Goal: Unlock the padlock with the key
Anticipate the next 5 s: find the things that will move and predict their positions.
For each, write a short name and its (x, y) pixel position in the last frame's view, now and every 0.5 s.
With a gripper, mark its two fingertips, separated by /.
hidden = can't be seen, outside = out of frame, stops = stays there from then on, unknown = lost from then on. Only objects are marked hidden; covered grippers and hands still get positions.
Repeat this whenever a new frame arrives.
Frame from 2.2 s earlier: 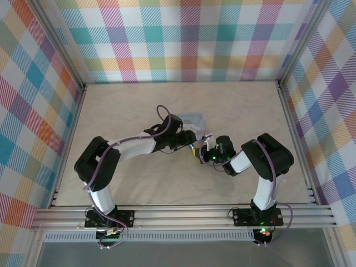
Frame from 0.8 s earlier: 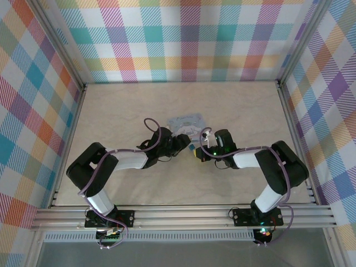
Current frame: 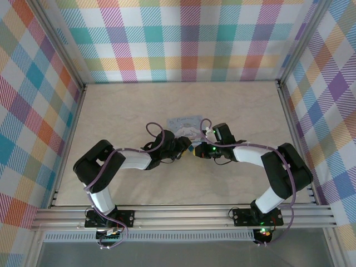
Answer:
robot's right gripper: (194, 153)/(194, 153) (193, 153)/(193, 153) (193, 152)/(193, 152) (192, 151)/(192, 151) (191, 149)/(191, 150) (191, 148)/(193, 150) (195, 145)/(200, 148) (202, 136)/(215, 135) (206, 136)/(222, 126) (205, 143)/(218, 126) (201, 157)/(209, 138)

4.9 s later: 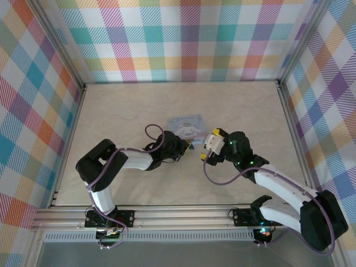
robot's right gripper: (202, 153)/(212, 134) (196, 159)/(202, 141) (195, 159)/(198, 146) (194, 157)/(197, 149) (193, 153)/(194, 148) stops

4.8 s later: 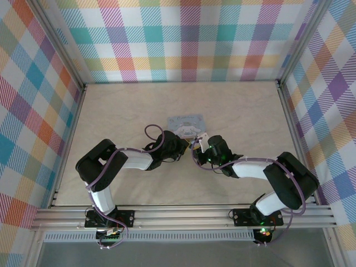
small blue padlock: (190, 145) (190, 145) (190, 144) (192, 143) (196, 142) (200, 141) (202, 142) (202, 142) (202, 142) (198, 143) (196, 143)
small silver key: hidden hidden (193, 148) (194, 147) (198, 146) (201, 146) (203, 146) (203, 146) (203, 146) (196, 146) (194, 146)
robot's left gripper: (189, 145)/(189, 145) (187, 147)/(189, 144) (183, 151)/(187, 143) (172, 146)/(179, 137) (155, 138)/(164, 126) (162, 123)/(175, 113) (167, 121)/(181, 117) (167, 123)/(181, 119) (168, 123)/(181, 120) (167, 123)/(180, 120) (165, 126)/(178, 124)
robot's right gripper: (193, 150)/(193, 150) (193, 150)/(193, 150) (194, 149)/(194, 149) (195, 148)/(195, 148) (199, 146)/(199, 146) (202, 147)/(202, 147) (203, 148)/(203, 148) (203, 148)/(203, 148) (203, 148)/(204, 149) (204, 147)/(208, 147) (201, 143)/(207, 143)

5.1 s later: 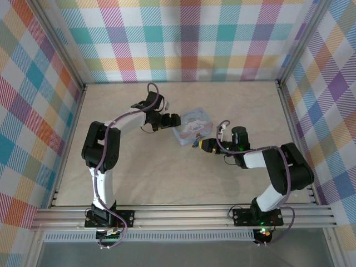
robot's right gripper: (200, 143)/(206, 143) (197, 139)/(203, 140) (196, 139)/(201, 139) (197, 140)/(200, 140) (197, 140)/(200, 140) (198, 139)/(199, 139) stops

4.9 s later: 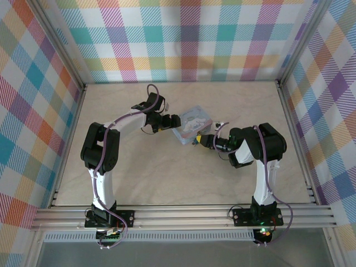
robot's right gripper: (197, 137)/(200, 137) (200, 136)/(204, 136) (199, 135)/(204, 135) (195, 134)/(200, 135) (195, 134)/(199, 135) (196, 135)/(199, 135) (197, 136)/(198, 136) (197, 136)/(198, 136) (198, 136)/(198, 136) (200, 133)/(200, 133) (201, 131)/(201, 131)

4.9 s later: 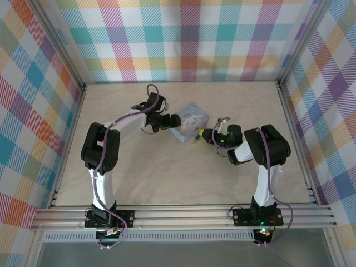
small blue padlock: (198, 137) (198, 135) (201, 135) (211, 136) stops
small silver key: (195, 142) (196, 140) (200, 140) (212, 142) stops
robot's left gripper: (165, 128)/(179, 125) (165, 128)/(179, 125) (165, 128)/(179, 125) (164, 129)/(178, 125) (155, 122)/(172, 119) (136, 124)/(155, 120) (114, 133)/(134, 126) (101, 143)/(121, 134) (100, 139)/(121, 133) (101, 137)/(121, 132) (105, 136)/(126, 133)
robot's right gripper: (201, 131)/(201, 131) (202, 130)/(202, 130) (204, 127)/(204, 127) (207, 127)/(207, 127) (212, 127)/(216, 127) (221, 132)/(236, 131) (228, 139)/(247, 139) (234, 139)/(253, 141) (237, 129)/(256, 131) stops

